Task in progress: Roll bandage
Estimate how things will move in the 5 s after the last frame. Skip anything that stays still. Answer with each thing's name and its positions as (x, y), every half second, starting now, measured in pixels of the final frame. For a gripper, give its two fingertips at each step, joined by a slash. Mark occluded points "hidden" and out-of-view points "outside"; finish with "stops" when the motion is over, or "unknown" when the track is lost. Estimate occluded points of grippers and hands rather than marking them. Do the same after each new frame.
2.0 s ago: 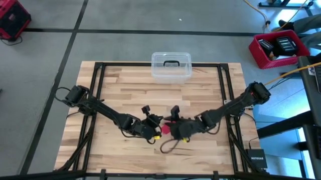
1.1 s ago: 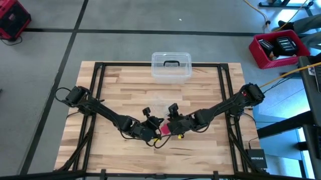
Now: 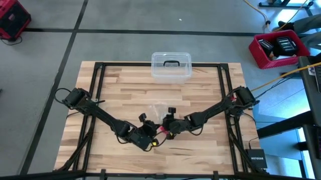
clear plastic bag: (159, 114) (151, 113) (151, 113) (152, 113) (154, 112) (156, 112) (154, 110) (152, 108) (152, 108) (152, 106) (153, 106)
robot's left gripper: (161, 126)/(161, 127) (152, 125)/(152, 126) (152, 122)/(152, 122) (153, 125)/(153, 126) (153, 122)/(155, 126) (152, 116)/(154, 120) (153, 115)/(154, 117) (151, 118)/(152, 121) (148, 114)/(149, 119) (149, 109)/(150, 114) (151, 110)/(151, 110)
robot's right gripper: (160, 123)/(161, 119) (154, 125)/(155, 121) (154, 126)/(155, 122) stops

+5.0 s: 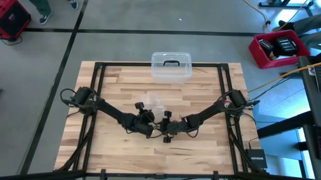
clear plastic bag: (153, 105) (157, 114) (158, 116) (158, 116) (159, 117) (160, 119) (161, 121) stops
robot's left gripper: (151, 110)/(151, 110) (154, 120)/(154, 120) stops
robot's right gripper: (156, 128)/(156, 124) (158, 132)/(157, 127) (161, 133)/(159, 127) (161, 128)/(158, 122) (162, 131)/(160, 126) (160, 131)/(159, 126) (162, 132)/(160, 123) (177, 129)/(174, 119) (171, 138)/(167, 129) (167, 133)/(164, 125) (167, 131)/(166, 127)

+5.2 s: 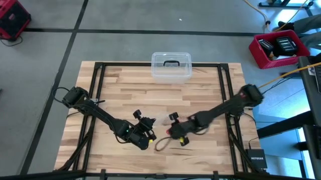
pink bandage roll: (173, 129) (169, 130) (161, 131) (160, 134) (159, 137) (158, 136) (160, 135) (163, 133) (170, 132) (163, 131) (165, 130)
clear plastic bag: (164, 121) (165, 127) (162, 129) (161, 132) (160, 132) (159, 129) (158, 124) (159, 118) (171, 121) (169, 119) (166, 123)
robot's left gripper: (156, 119)/(156, 119) (157, 122)/(157, 122) (160, 126)/(160, 126) (161, 128)/(161, 128) (162, 129)/(162, 129) (162, 127)/(162, 127) (161, 125)/(161, 125) (163, 129)/(163, 129) (163, 127)/(163, 127) (164, 128)/(164, 128) (164, 132)/(164, 132)
robot's right gripper: (170, 132)/(169, 130) (165, 136)/(164, 132) (159, 137)/(157, 134) (159, 140)/(157, 136) (156, 142)/(155, 139) (157, 144)/(155, 142) (158, 143)/(157, 140) (160, 137)/(159, 134) (167, 137)/(166, 134) (160, 137)/(159, 134) (162, 133)/(161, 131)

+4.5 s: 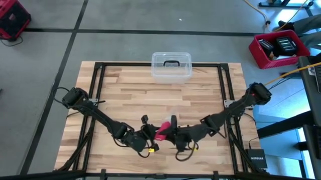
pink bandage roll: (163, 131) (165, 130) (166, 128) (166, 126) (167, 125) (167, 125) (168, 128) (168, 131) (167, 132) (167, 130) (166, 128)
clear plastic bag: (169, 119) (166, 123) (166, 120) (166, 118) (166, 118) (168, 122) (169, 127) (169, 131) (170, 132) (169, 130) (169, 127)
robot's left gripper: (164, 128)/(164, 128) (164, 132)/(164, 132) (162, 129)/(162, 129) (161, 122)/(161, 122) (161, 121)/(161, 121) (163, 125)/(163, 125) (167, 127)/(167, 127) (166, 129)/(166, 129) (163, 127)/(163, 127) (168, 126)/(168, 126) (171, 121)/(171, 121)
robot's right gripper: (160, 137)/(159, 134) (162, 133)/(161, 131) (164, 127)/(164, 124) (165, 127)/(164, 124) (165, 128)/(165, 125) (166, 123)/(166, 120) (165, 127)/(166, 124) (163, 134)/(164, 128) (170, 139)/(169, 129) (181, 136)/(182, 127) (179, 135)/(180, 125)

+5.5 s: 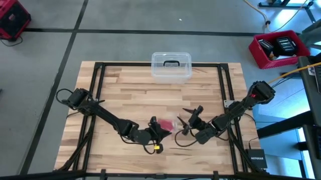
pink bandage roll: (165, 125) (173, 142) (173, 134) (173, 122) (173, 138) (173, 138) (172, 140) (171, 147) (167, 129) (170, 124) (172, 124)
clear plastic bag: (168, 125) (174, 140) (174, 134) (175, 121) (175, 137) (174, 137) (173, 138) (172, 144) (168, 127) (171, 123) (173, 123)
robot's left gripper: (172, 133)/(172, 133) (169, 123)/(169, 123) (170, 126)/(170, 126) (171, 115)/(171, 115) (172, 135)/(172, 135) (171, 133)/(172, 133) (171, 133)/(171, 133) (161, 130)/(161, 133) (156, 132)/(157, 137) (171, 123)/(172, 127) (171, 123)/(172, 127)
robot's right gripper: (178, 117)/(183, 109) (186, 137)/(187, 127) (185, 141)/(186, 131) (182, 132)/(184, 123) (184, 137)/(185, 128) (182, 138)/(182, 129) (179, 130)/(179, 129) (178, 138)/(178, 138) (176, 122)/(176, 122) (177, 120)/(177, 120) (178, 118)/(178, 118)

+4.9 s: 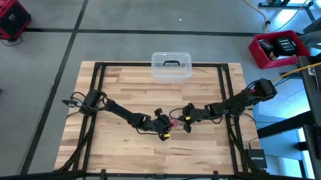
pink bandage roll: (173, 124) (170, 126) (165, 130) (167, 133) (168, 133) (164, 130) (164, 134) (165, 132) stops
clear plastic bag: (174, 123) (172, 125) (167, 129) (168, 132) (168, 130) (165, 126) (166, 130) (166, 129) stops
robot's left gripper: (171, 121)/(172, 125) (170, 122)/(171, 127) (161, 123)/(162, 127) (164, 130)/(164, 135) (163, 130)/(163, 130) (163, 129)/(163, 129) (163, 131)/(163, 131) (164, 131)/(164, 131) (161, 131)/(161, 131) (158, 129)/(158, 130) (158, 129)/(158, 130)
robot's right gripper: (178, 119)/(178, 119) (177, 118)/(177, 118) (173, 128)/(173, 128) (173, 129)/(173, 129) (179, 128)/(179, 124) (180, 130)/(180, 121) (174, 127)/(173, 122) (171, 127)/(170, 123) (171, 124)/(171, 124) (177, 122)/(177, 122) (180, 123)/(180, 123)

